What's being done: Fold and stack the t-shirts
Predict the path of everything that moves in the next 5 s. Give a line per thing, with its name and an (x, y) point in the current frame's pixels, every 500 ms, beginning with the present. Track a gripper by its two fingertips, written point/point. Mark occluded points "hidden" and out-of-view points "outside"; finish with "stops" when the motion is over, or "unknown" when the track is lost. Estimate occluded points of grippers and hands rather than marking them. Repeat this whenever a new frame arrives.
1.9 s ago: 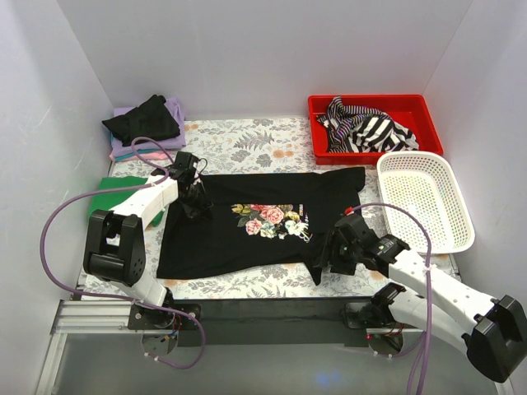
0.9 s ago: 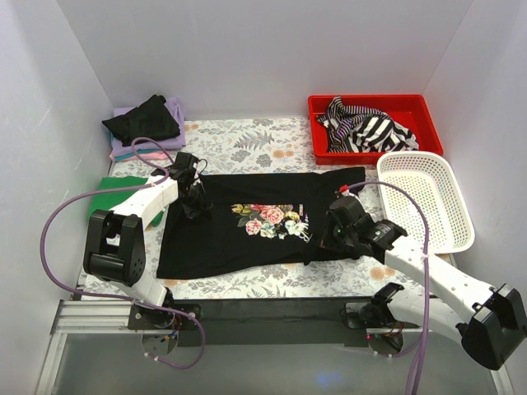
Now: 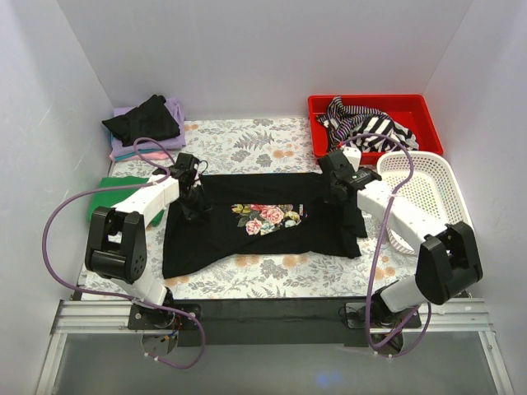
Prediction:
robot's left gripper: (208, 222)/(211, 221) (205, 217)/(207, 215) (202, 210)/(205, 209) (214, 250)/(217, 248) (209, 256)/(215, 254) (200, 253)/(224, 241) (200, 260)/(219, 251) (208, 257)/(210, 256) (201, 259)/(216, 253) (211, 255)/(213, 254) (213, 242)/(214, 241)
robot's right gripper: (336, 199)/(336, 199) (330, 195)/(347, 196) (297, 178)/(317, 177) (285, 194)/(304, 191) (285, 201)/(302, 197) (284, 206)/(301, 203) (284, 206)/(301, 203) (284, 209)/(302, 205) stops

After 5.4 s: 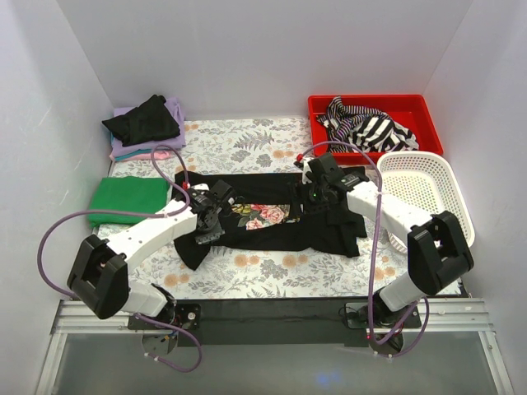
robot's left gripper: (207, 240)/(209, 240) (201, 228)/(203, 228) (188, 216)/(198, 214) (171, 199)/(180, 194) (160, 205)/(168, 198) (161, 205)/(169, 198) (159, 204)/(168, 198) (154, 196)/(163, 189) (153, 196)/(162, 189) (188, 191)/(194, 187) (216, 193)/(222, 190)
robot's right gripper: (290, 216)/(307, 211) (293, 227)/(310, 222) (284, 233)/(299, 228) (236, 240)/(248, 235) (194, 252)/(206, 246) (190, 251)/(202, 245) (188, 255)/(189, 255) (170, 247)/(171, 247) (200, 222)/(209, 217) (283, 176)/(300, 174) (318, 210)/(333, 211)

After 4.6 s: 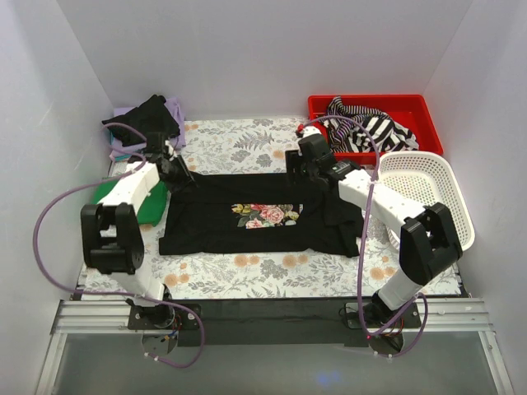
robot's left gripper: (191, 191)/(198, 187) (216, 194)/(222, 191) (219, 196)/(224, 194) (219, 196)/(225, 194) (218, 197)/(223, 195) (218, 197)/(224, 195) (217, 198)/(223, 196) (217, 198)/(223, 196) (220, 201)/(226, 199) (221, 207)/(226, 205) (221, 208)/(226, 206)
robot's right gripper: (287, 179)/(304, 177) (318, 211)/(333, 213) (319, 217)/(335, 217) (328, 220)/(333, 219) (333, 211)/(333, 211) (347, 189)/(347, 189) (350, 192)/(364, 193) (343, 185)/(359, 187) (332, 219)/(346, 220) (343, 234)/(362, 236) (344, 258)/(363, 261)

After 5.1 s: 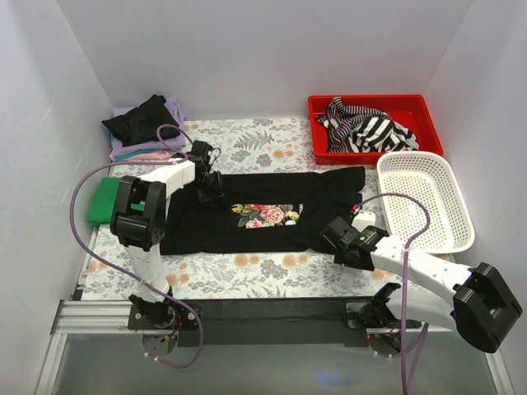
black t-shirt with floral print: (263, 212) (263, 212) (263, 212) (266, 212) (267, 213) (267, 213) (264, 214) (252, 224) (248, 231) stops
robot's left gripper: (221, 208)/(226, 206) (220, 208)/(225, 206) (216, 211)/(222, 209) (215, 211)/(220, 210) (214, 211)/(220, 209) (220, 199)/(226, 197) (219, 209)/(224, 208) (234, 244)/(239, 242) (245, 278)/(251, 277) (263, 262)/(268, 261) (235, 190)/(241, 187)
robot's right gripper: (346, 259)/(364, 262) (350, 252)/(366, 255) (364, 246)/(364, 246) (378, 244)/(378, 244) (367, 238)/(386, 243) (331, 217)/(348, 220) (315, 210)/(331, 212) (287, 185)/(300, 183) (253, 176)/(268, 170) (249, 170)/(262, 166) (266, 150)/(282, 144)

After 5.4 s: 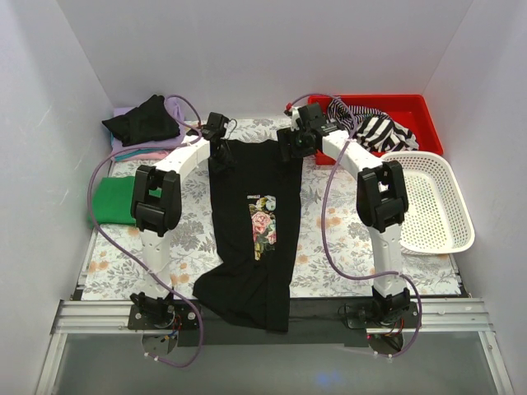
black t-shirt with floral print: (253, 234) (253, 231) (255, 220) (255, 218) (255, 217) (254, 216) (254, 212) (254, 206) stops
robot's left gripper: (227, 173)/(231, 171) (230, 160)/(234, 158) (234, 149)/(239, 146) (220, 144)/(225, 141) (233, 158)/(238, 156) (236, 190)/(240, 188) (238, 182)/(242, 181) (230, 194)/(234, 192) (223, 213)/(228, 211) (215, 237)/(218, 235) (209, 252)/(212, 250)
robot's right gripper: (280, 160)/(297, 156) (277, 166)/(294, 162) (278, 149)/(294, 148) (279, 149)/(293, 148) (275, 156)/(292, 149) (278, 206)/(294, 199) (276, 202)/(292, 196) (285, 199)/(302, 192) (278, 219)/(295, 210) (248, 264)/(261, 254) (235, 287)/(246, 277)

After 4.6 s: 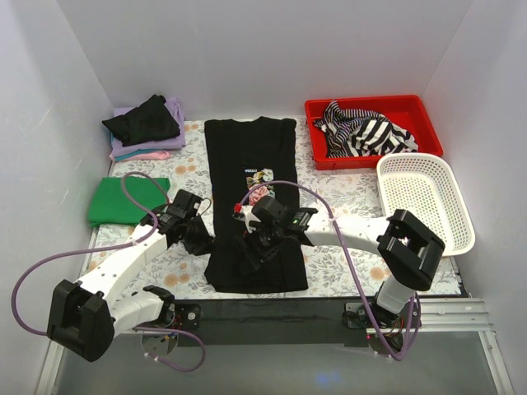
robot's right gripper: (241, 272)/(253, 261) (236, 289)/(247, 279) (241, 281)/(243, 279) (252, 289)/(252, 289) (240, 288)/(249, 279) (237, 283)/(247, 275) (239, 278)/(239, 278) (238, 283)/(244, 278) (238, 284)/(246, 276) (236, 282)/(246, 274) (240, 276)/(240, 276)

